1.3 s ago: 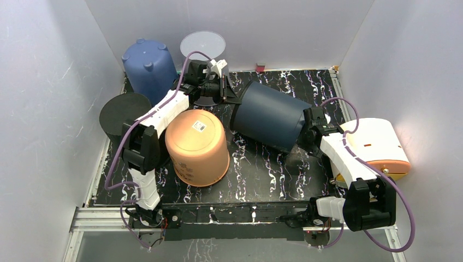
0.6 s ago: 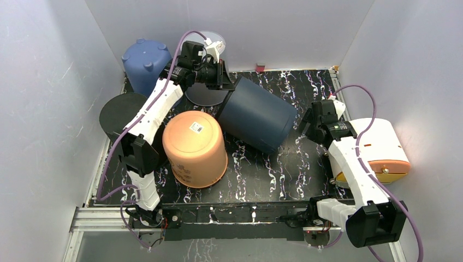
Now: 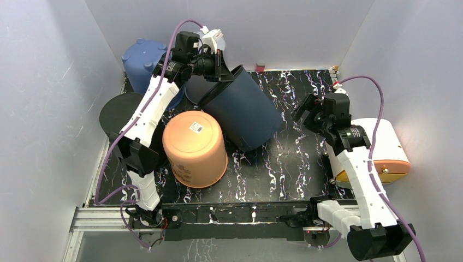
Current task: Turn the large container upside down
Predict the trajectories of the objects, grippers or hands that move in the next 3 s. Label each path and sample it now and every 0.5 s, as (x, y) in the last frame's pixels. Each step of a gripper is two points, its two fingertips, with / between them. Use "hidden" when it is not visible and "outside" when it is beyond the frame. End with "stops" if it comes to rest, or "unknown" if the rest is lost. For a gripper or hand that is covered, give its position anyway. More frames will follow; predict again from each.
large dark navy container: (242, 109) (244, 111) (249, 112) stops
robot's left gripper: (233, 77)/(234, 77) (246, 81)/(246, 81) (265, 93)/(265, 93) (269, 99)/(273, 101) (256, 94)/(271, 99) (200, 79)/(225, 77) (170, 73)/(197, 69)
robot's right gripper: (292, 114)/(309, 123) (275, 130)/(280, 135) (274, 138)/(276, 140) (276, 130)/(285, 138) (305, 111)/(325, 123) (329, 79)/(351, 94) (327, 74)/(349, 89)

